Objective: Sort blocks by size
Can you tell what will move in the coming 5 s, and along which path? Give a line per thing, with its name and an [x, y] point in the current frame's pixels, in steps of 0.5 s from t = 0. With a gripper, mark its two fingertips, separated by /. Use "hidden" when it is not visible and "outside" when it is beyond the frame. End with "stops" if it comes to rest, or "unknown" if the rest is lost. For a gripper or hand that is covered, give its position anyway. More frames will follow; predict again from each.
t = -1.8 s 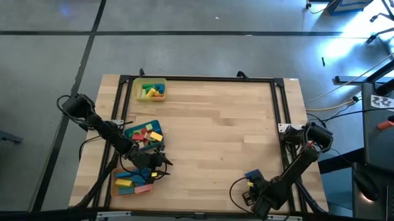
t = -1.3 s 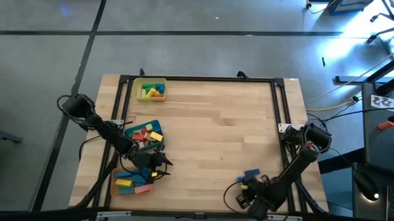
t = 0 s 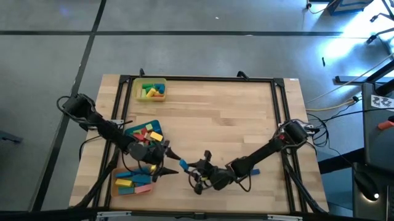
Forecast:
light blue block: [183, 165] [182, 163] [182, 162] hidden hidden hidden [140, 169] [140, 169] [140, 169] [140, 169] hidden
robot's left gripper: [182, 161]/[179, 173] [186, 157]/[184, 167] [186, 160]/[185, 164] [163, 166]/[161, 171] [136, 170]/[136, 174] [137, 167]/[136, 175] [153, 168]/[150, 178] [156, 166]/[153, 176] [158, 164]/[155, 174] [158, 163]/[156, 173] [161, 163]/[159, 174]
robot's right gripper: [185, 171]/[187, 166] [182, 168]/[184, 163] [182, 171]/[184, 163] [181, 179]/[183, 166] [181, 179]/[183, 166] [181, 179]/[184, 166] [211, 179]/[215, 168] [248, 176]/[253, 166] [256, 177]/[258, 165] [254, 174]/[255, 170] [238, 175]/[239, 171]

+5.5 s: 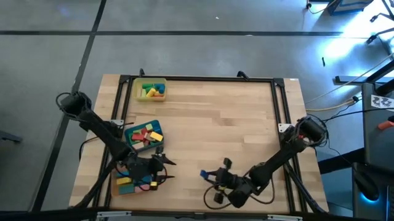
dark blue block: [204, 174] [192, 171] [187, 169] hidden [142, 179] stops
robot's left gripper: [176, 166]/[174, 176] [189, 165]/[187, 177] [192, 166]/[191, 175] [184, 172]/[182, 176] [142, 176]/[141, 180] [141, 178]/[140, 184] [143, 172]/[140, 181] [156, 147]/[154, 156] [160, 136]/[159, 143] [158, 134]/[158, 134] [160, 124]/[160, 124]
robot's right gripper: [206, 178]/[207, 173] [190, 175]/[191, 170] [186, 173]/[187, 168] [185, 180]/[187, 167] [185, 181]/[188, 166] [185, 182]/[188, 167] [187, 180]/[190, 165] [193, 162]/[194, 154] [212, 141]/[212, 139] [230, 131]/[230, 129] [232, 132]/[232, 129]

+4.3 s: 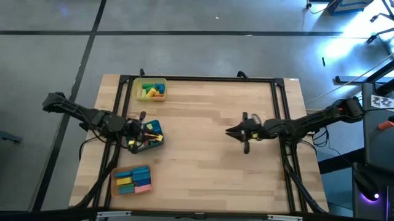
robot's left gripper: [159, 136]/[159, 137] [160, 124]/[160, 125] [157, 120]/[157, 120] stops
robot's right gripper: [225, 134]/[225, 132] [232, 131]/[232, 129] [235, 132]/[235, 129] [245, 130]/[245, 128] stops

